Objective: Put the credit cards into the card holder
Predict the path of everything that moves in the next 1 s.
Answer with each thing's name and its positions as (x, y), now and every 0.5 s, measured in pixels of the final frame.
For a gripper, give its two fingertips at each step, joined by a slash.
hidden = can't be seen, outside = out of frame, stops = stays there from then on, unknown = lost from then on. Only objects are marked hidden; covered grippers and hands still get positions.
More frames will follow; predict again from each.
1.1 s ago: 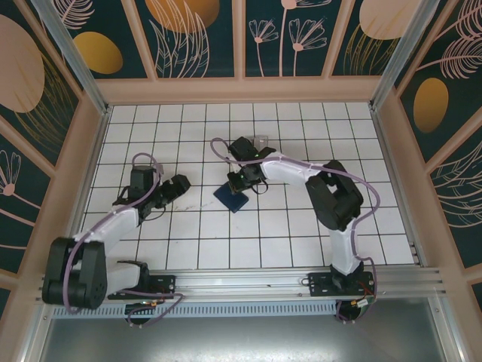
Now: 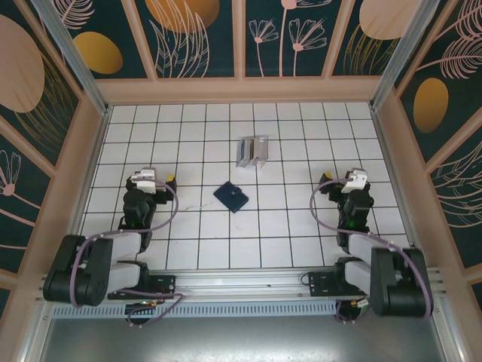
robot's left gripper: (142, 174)/(169, 175) (131, 165)/(158, 163) (130, 165)/(157, 162)
robot's right gripper: (329, 172)/(355, 177) (327, 163)/(352, 167) (328, 162)/(353, 167)

